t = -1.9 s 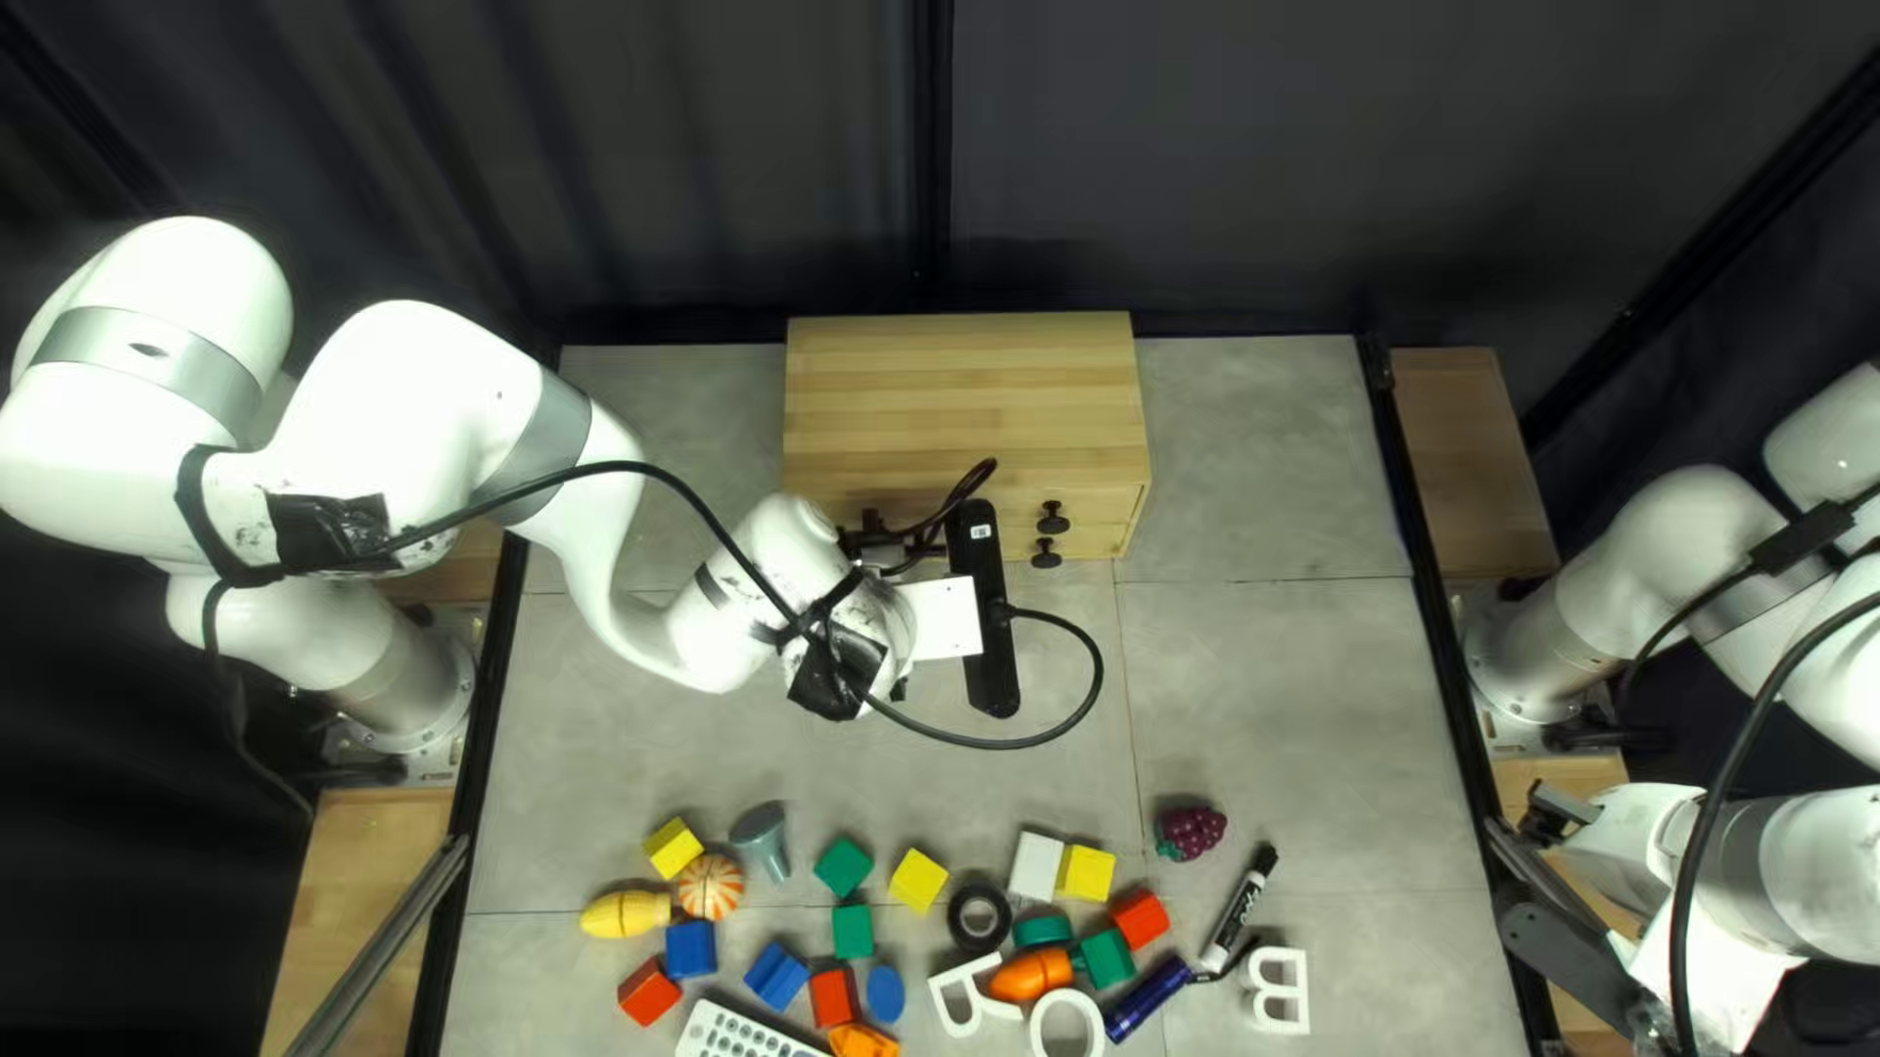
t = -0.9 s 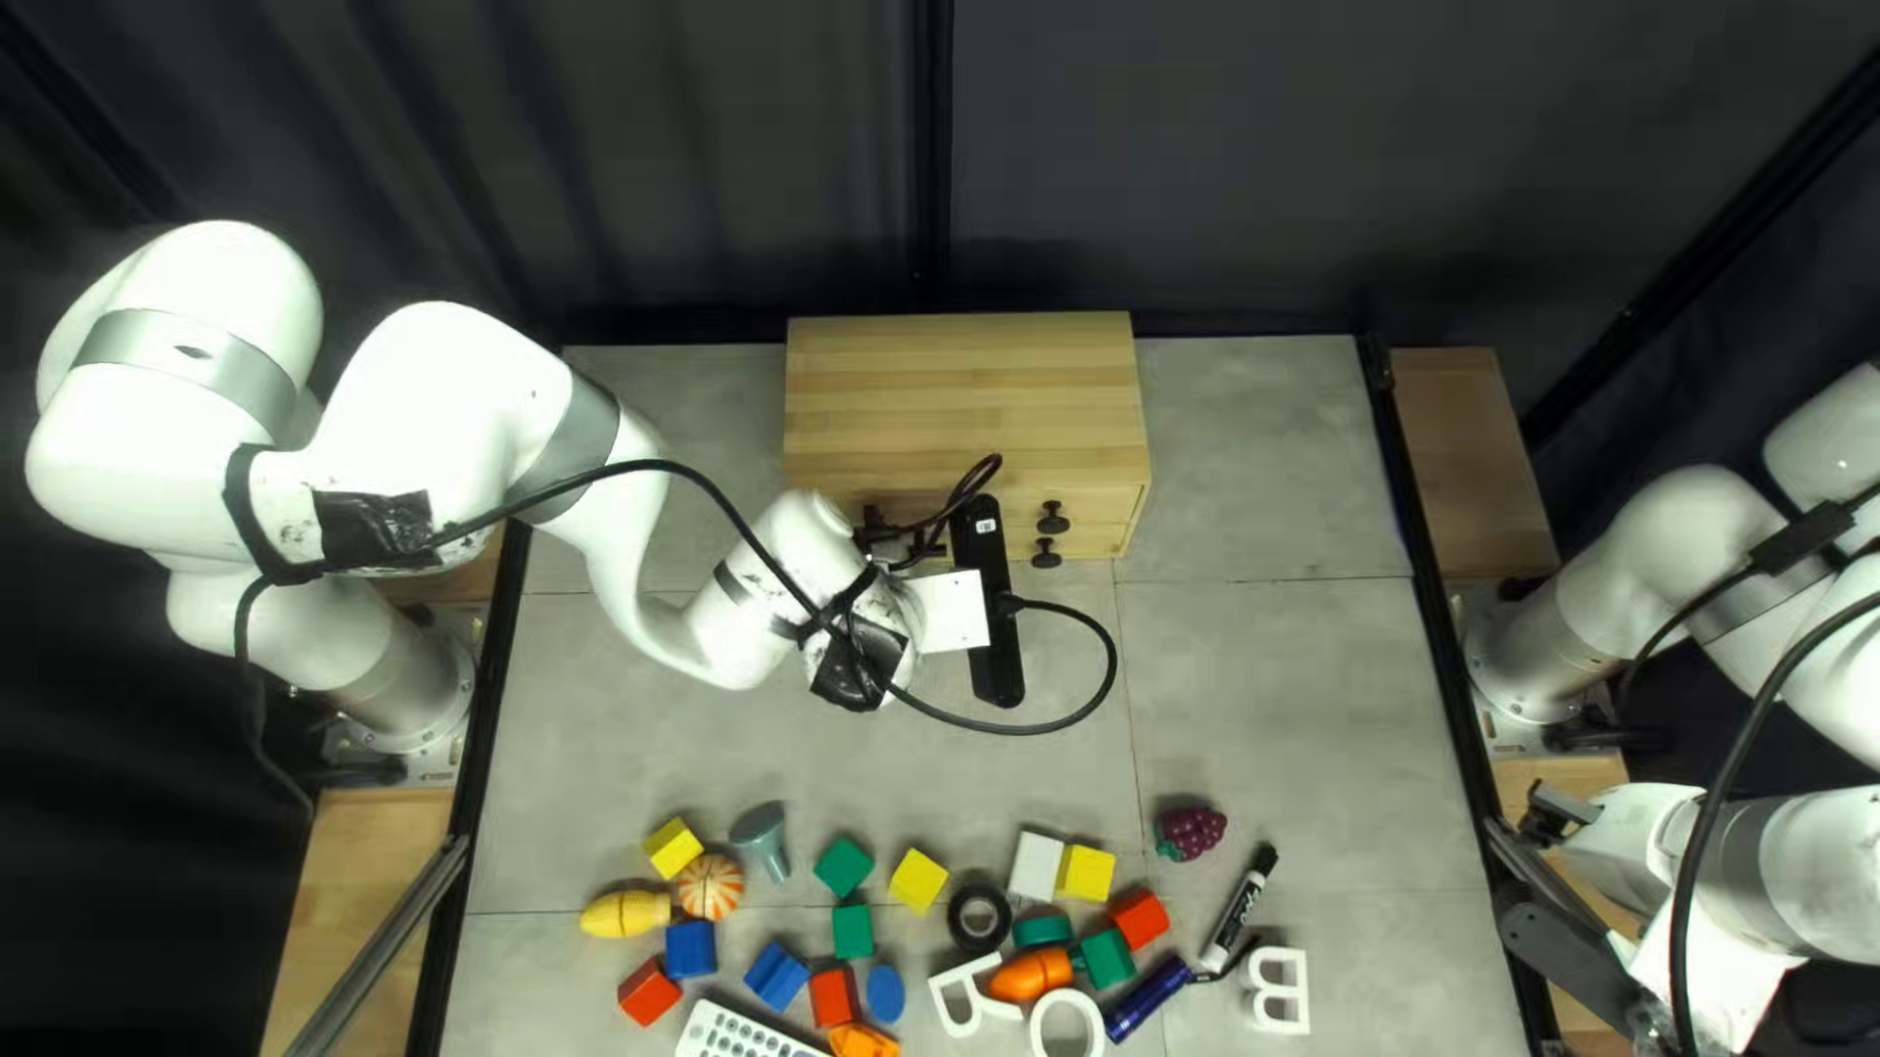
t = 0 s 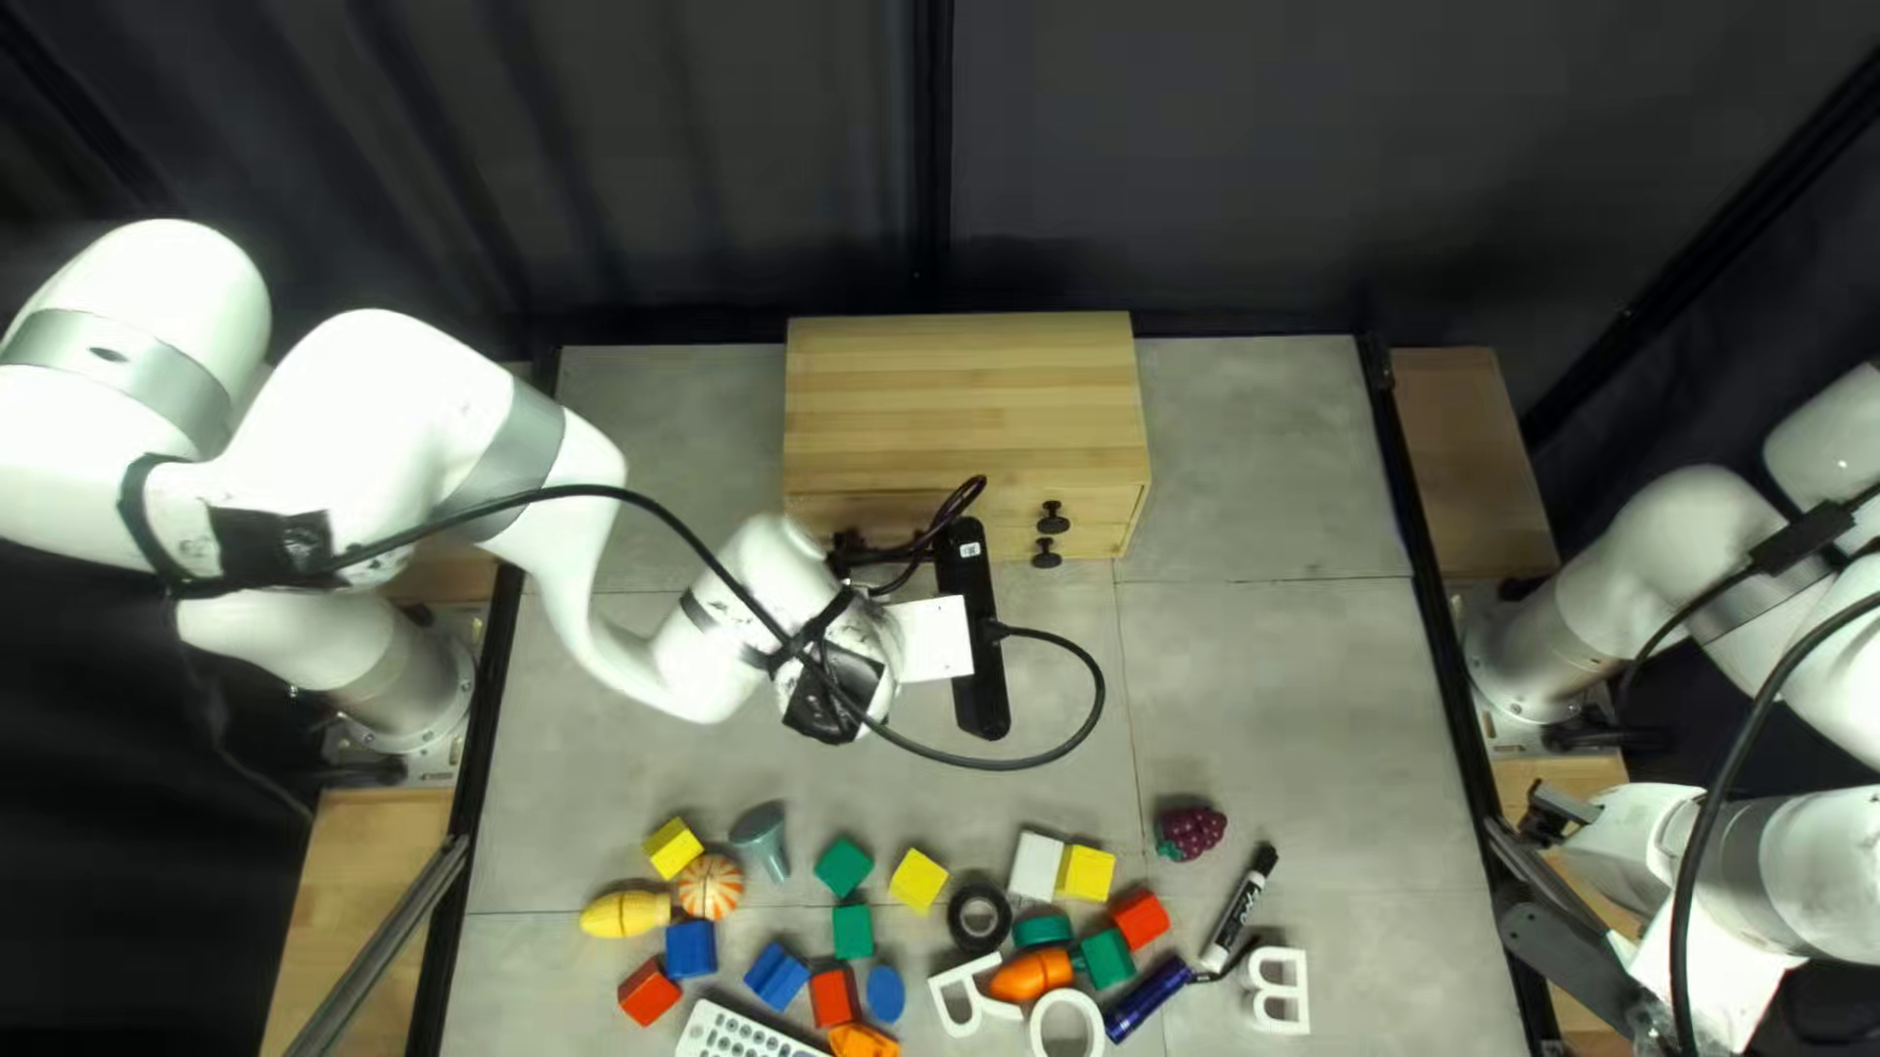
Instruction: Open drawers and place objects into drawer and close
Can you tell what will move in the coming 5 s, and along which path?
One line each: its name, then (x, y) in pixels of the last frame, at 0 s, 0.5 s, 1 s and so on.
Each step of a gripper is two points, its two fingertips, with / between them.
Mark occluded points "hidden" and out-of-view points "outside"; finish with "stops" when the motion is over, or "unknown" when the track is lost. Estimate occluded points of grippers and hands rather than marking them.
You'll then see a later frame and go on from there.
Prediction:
left gripper: (873, 667)/(864, 573) (887, 664)/(881, 570) (893, 655)/(887, 559) (887, 638)/(882, 547) (884, 634)/(878, 543) (881, 631)/(878, 540) (881, 625)/(878, 537) (881, 624)/(878, 536) (879, 639)/(874, 549) (870, 672)/(864, 579) (882, 674)/(876, 580)

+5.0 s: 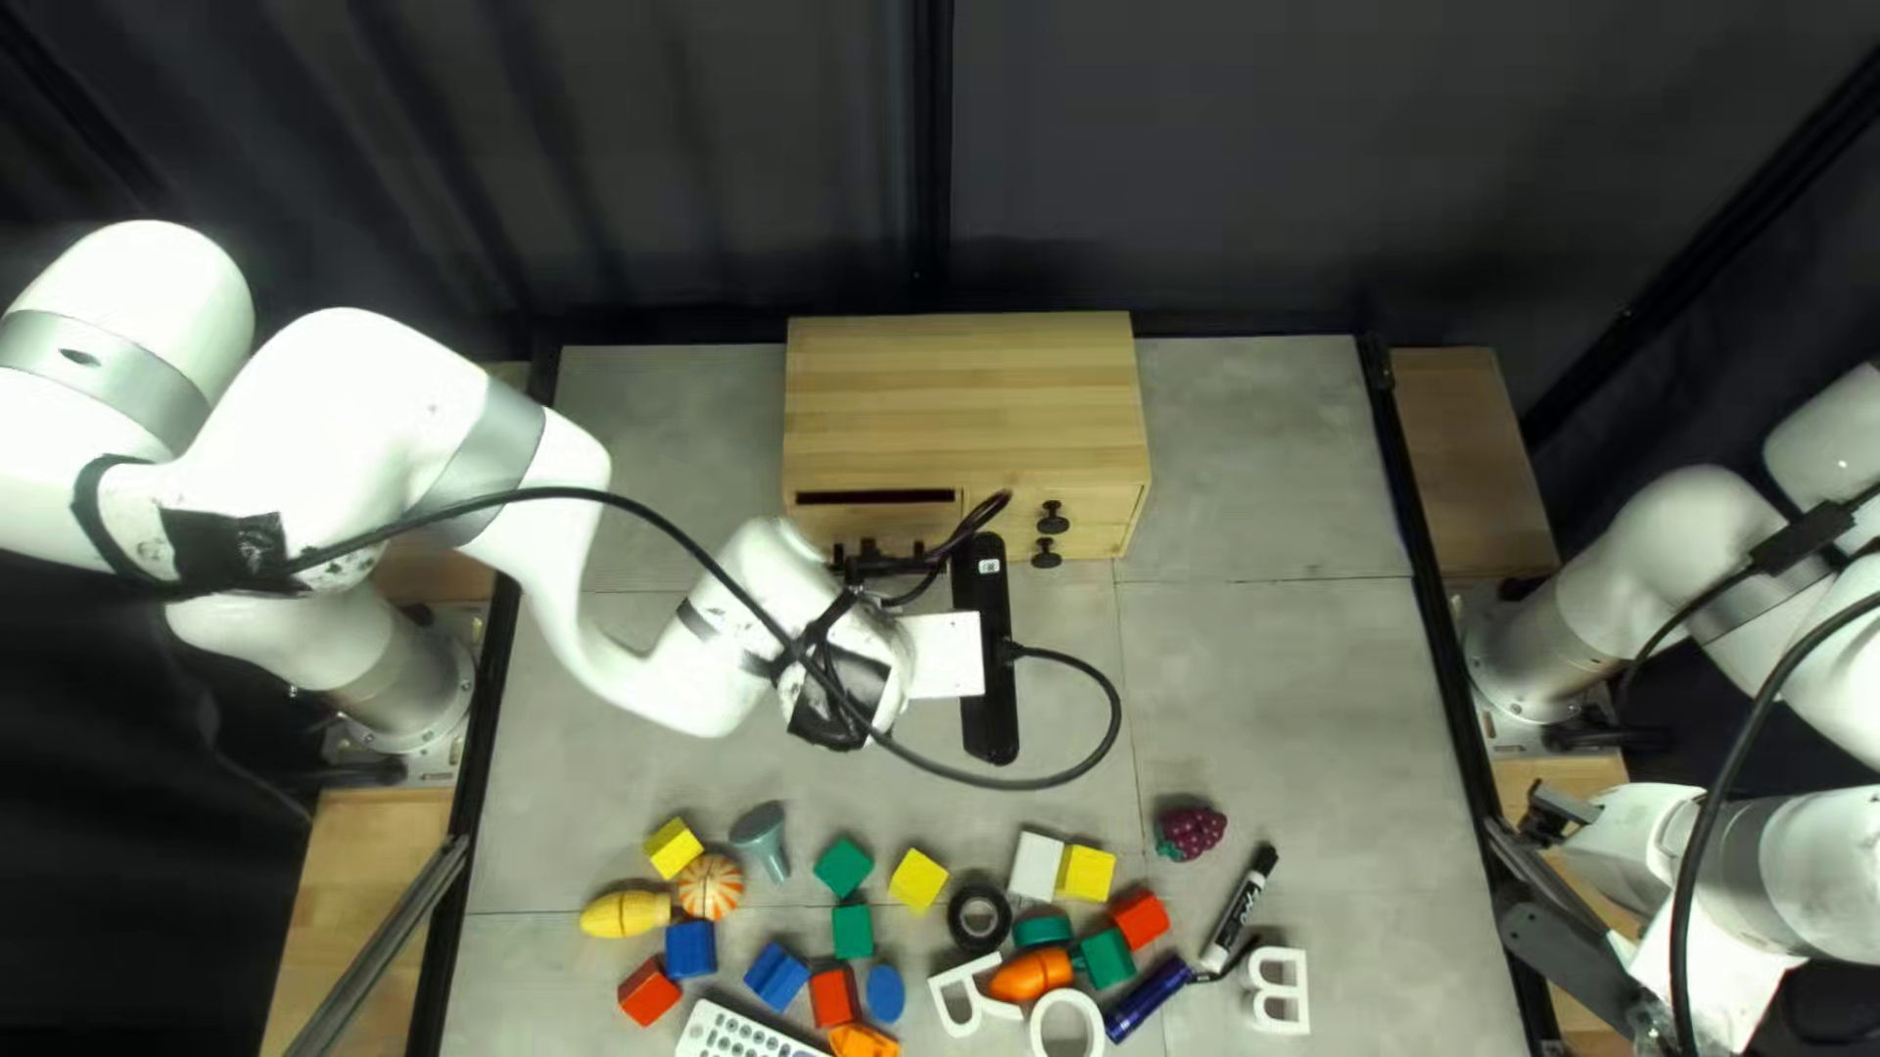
left gripper: (881, 675)/(875, 581) (886, 655)/(880, 564) (890, 637)/(884, 549) (885, 642)/(880, 552) (875, 667)/(872, 568) (864, 692)/(864, 584) (885, 650)/(877, 563) (879, 626)/(870, 575) stops

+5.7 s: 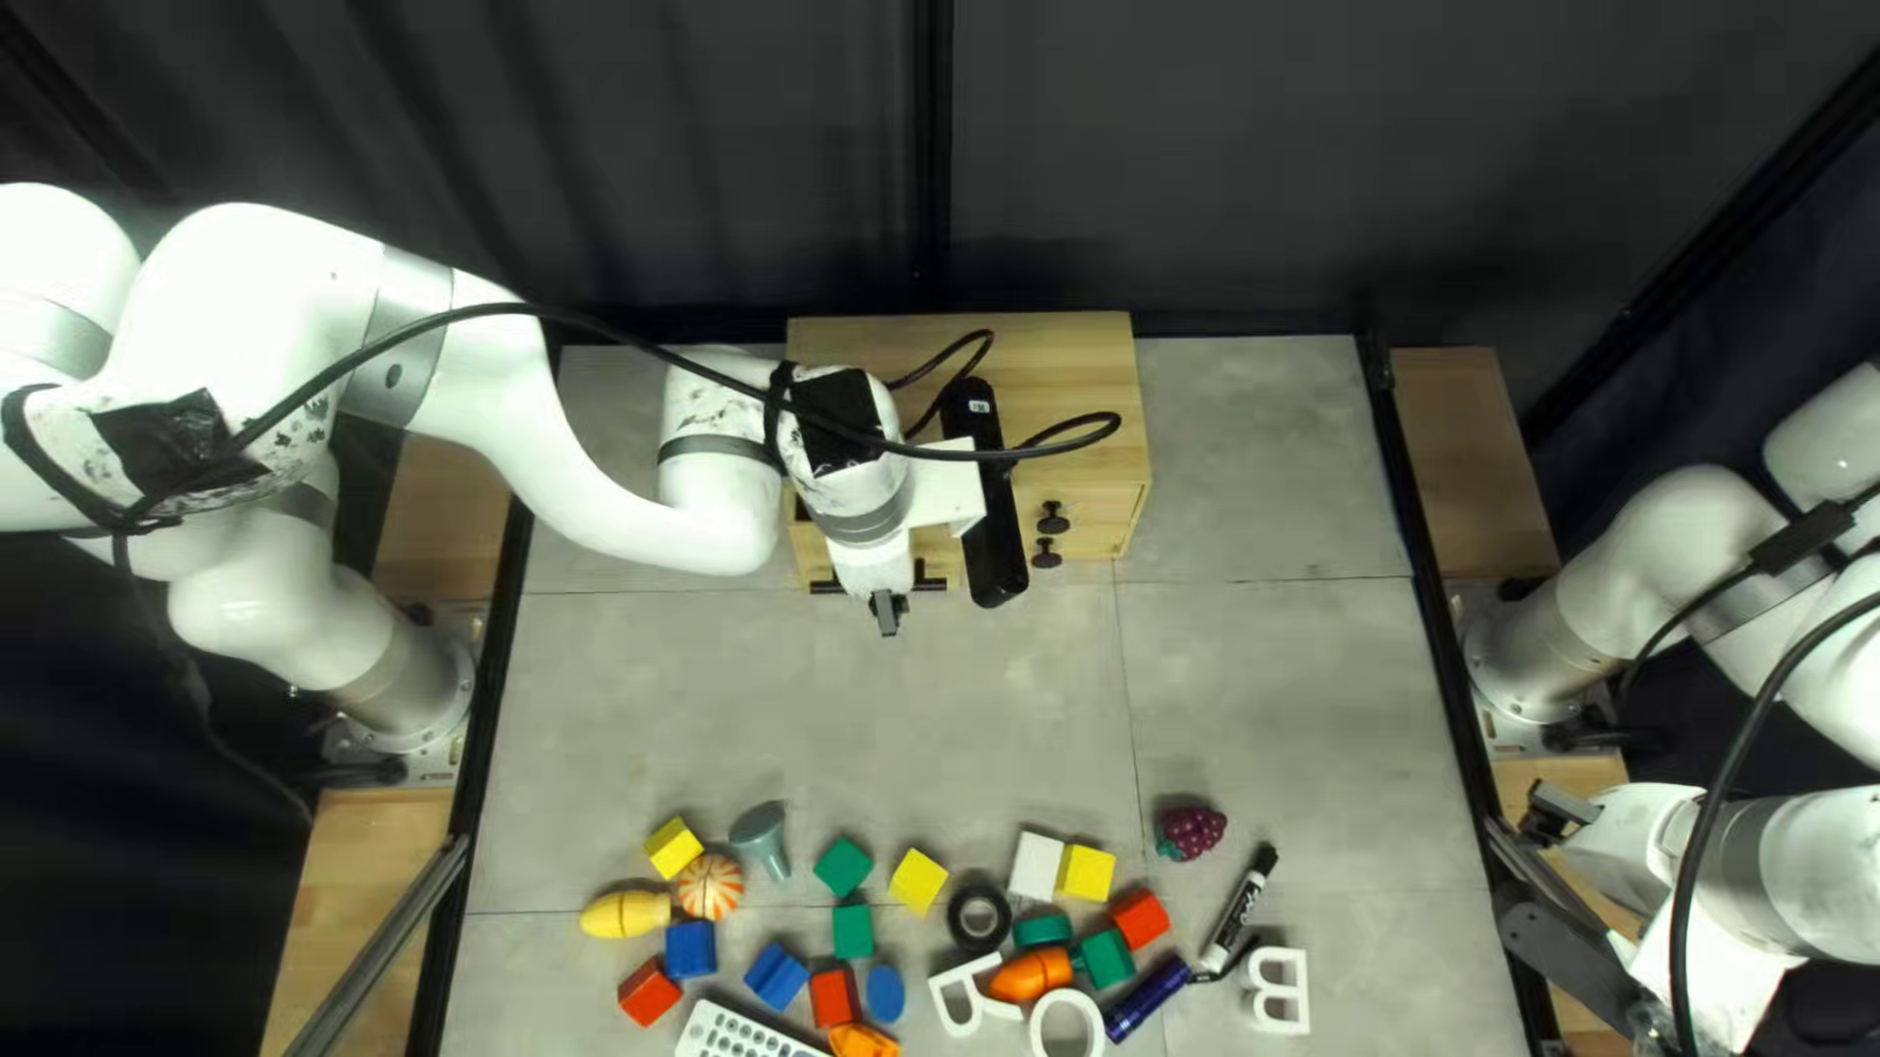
wooden drawer with black bar handle: (873, 543) (873, 543) (873, 543) (873, 550) (873, 562) (873, 564) (873, 564) (873, 564) (873, 566) (873, 576) (873, 582)
left gripper: (890, 631)/(884, 578) (888, 631)/(884, 578) (887, 629)/(884, 578) (881, 635)/(878, 585) (873, 653)/(873, 604) (876, 651)/(876, 604) (880, 658)/(880, 610) (884, 666)/(884, 616) (884, 674)/(882, 622) (883, 694)/(881, 638) (877, 703)/(876, 647)

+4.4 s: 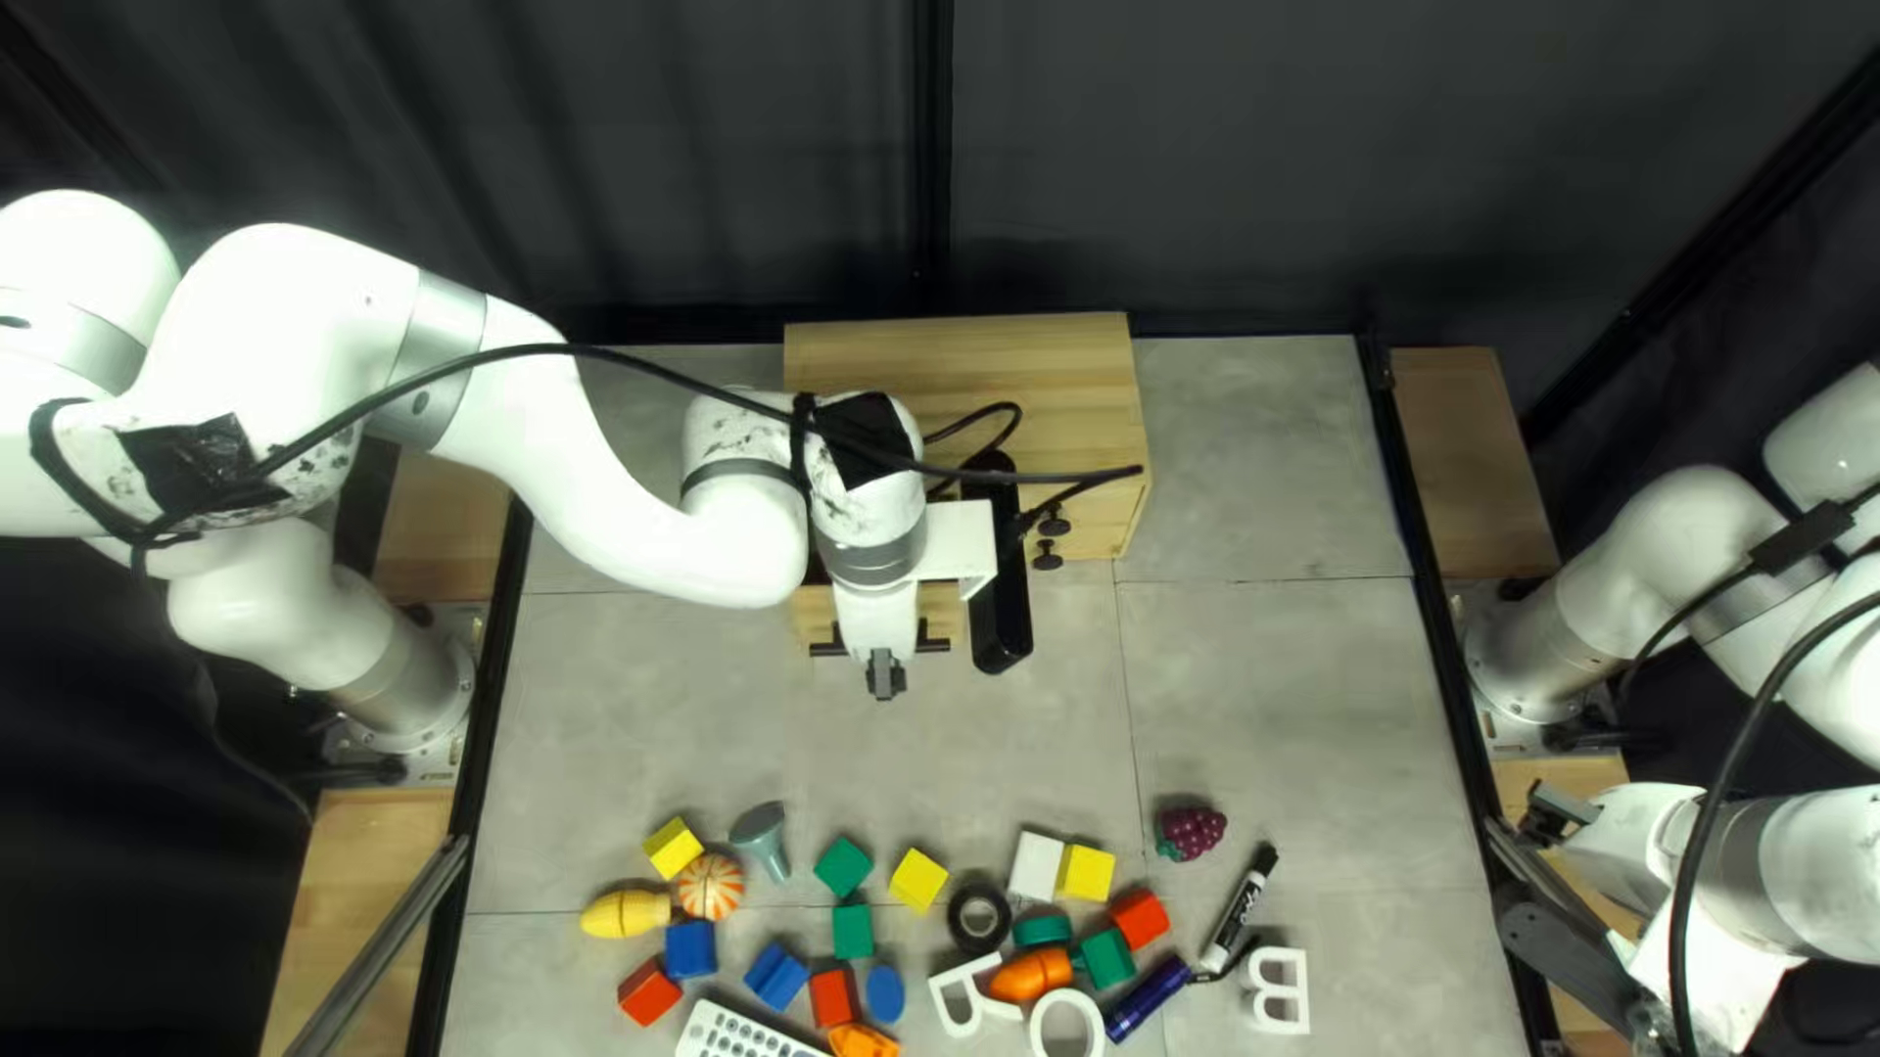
left gripper: (884, 693)/(881, 637) (876, 701)/(876, 646) (893, 719)/(887, 661) (888, 732)/(885, 673) (892, 751)/(887, 689) (886, 757)/(883, 693) (882, 741)/(879, 682) (878, 731)/(875, 674) (878, 746)/(875, 685) (878, 760)/(875, 695) (877, 766)/(874, 697)

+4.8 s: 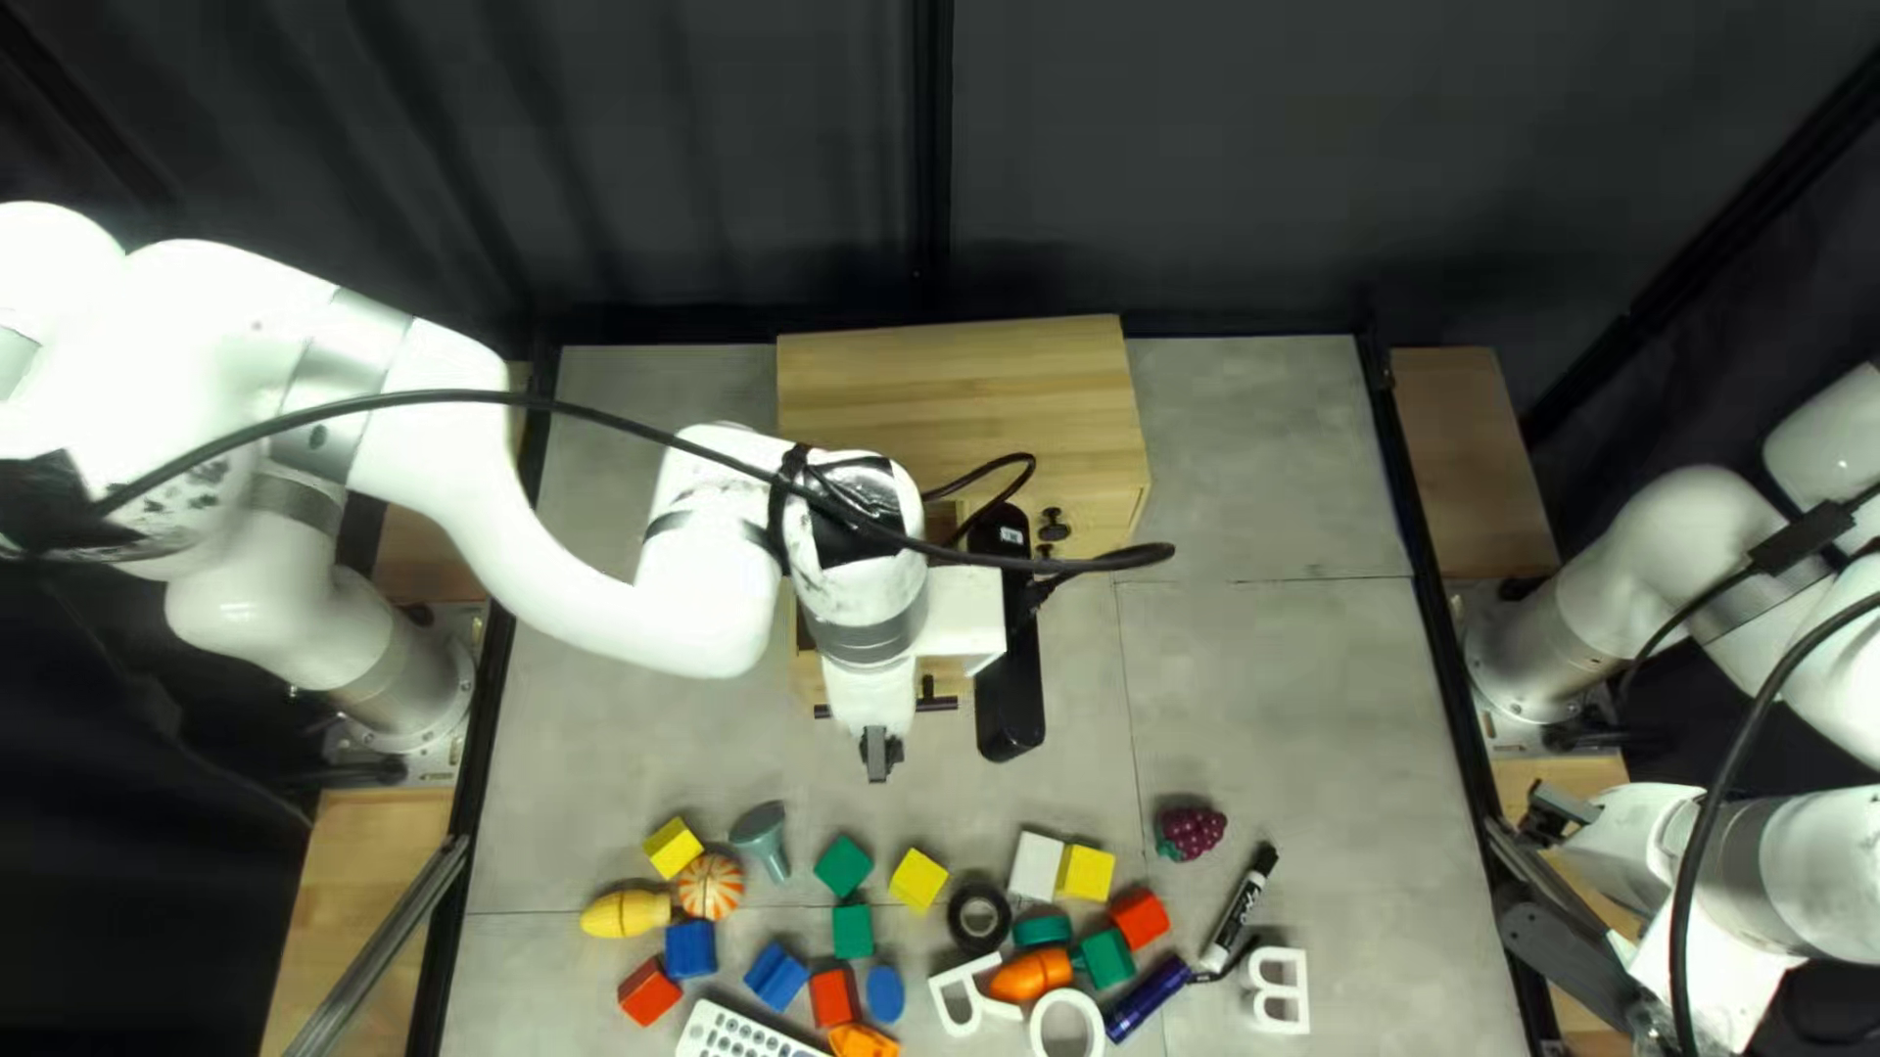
left gripper: (878, 769)/(875, 702) (876, 759)/(873, 689) (881, 734)/(875, 667) (873, 748)/(870, 683) (875, 763)/(873, 699) (881, 775)/(878, 710) (892, 783)/(889, 719) (913, 784)/(907, 719) (926, 766)/(922, 702) (937, 752)/(934, 687) (937, 754)/(936, 689)

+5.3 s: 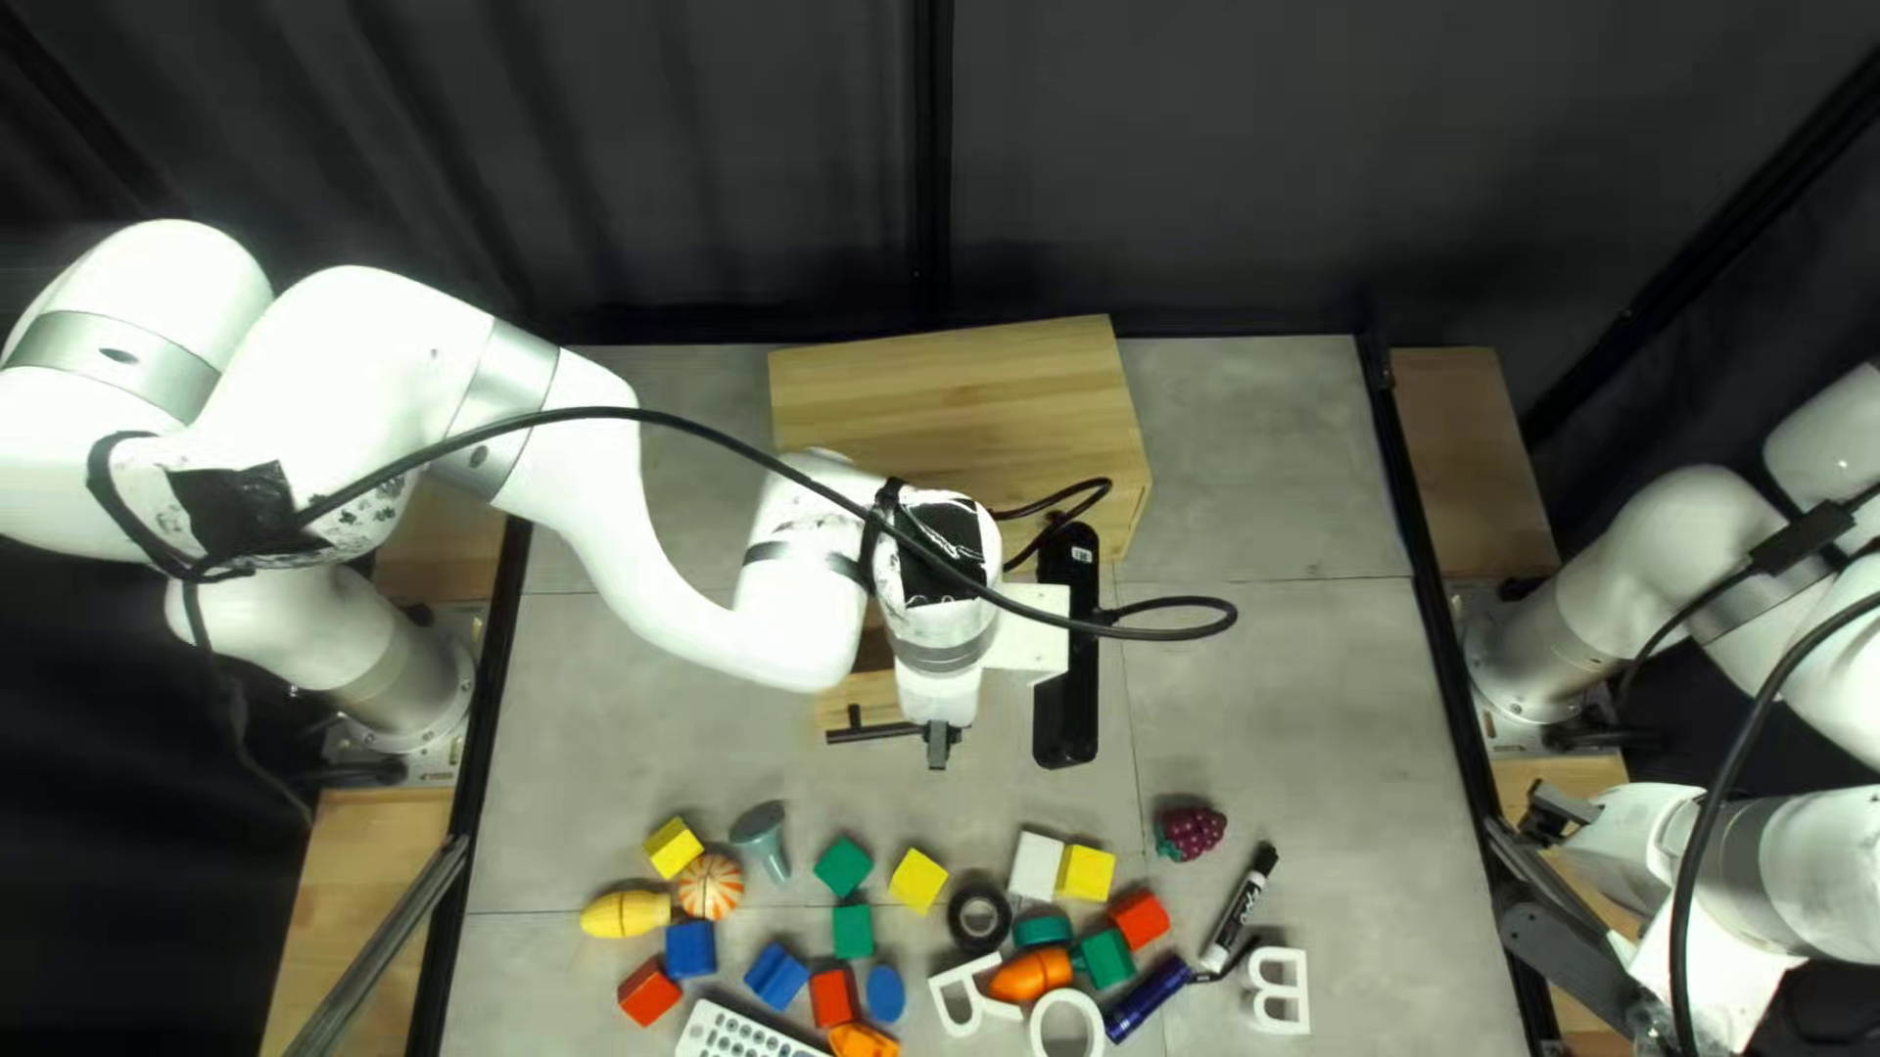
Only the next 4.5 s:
left gripper: (937, 755)/(937, 690) (946, 758)/(946, 693) (944, 756)/(944, 692) (918, 754)/(918, 689) (912, 767)/(911, 702) (915, 782)/(913, 717) (919, 795)/(916, 730) (906, 806)/(905, 739) (885, 816)/(889, 747) (865, 827)/(872, 755)

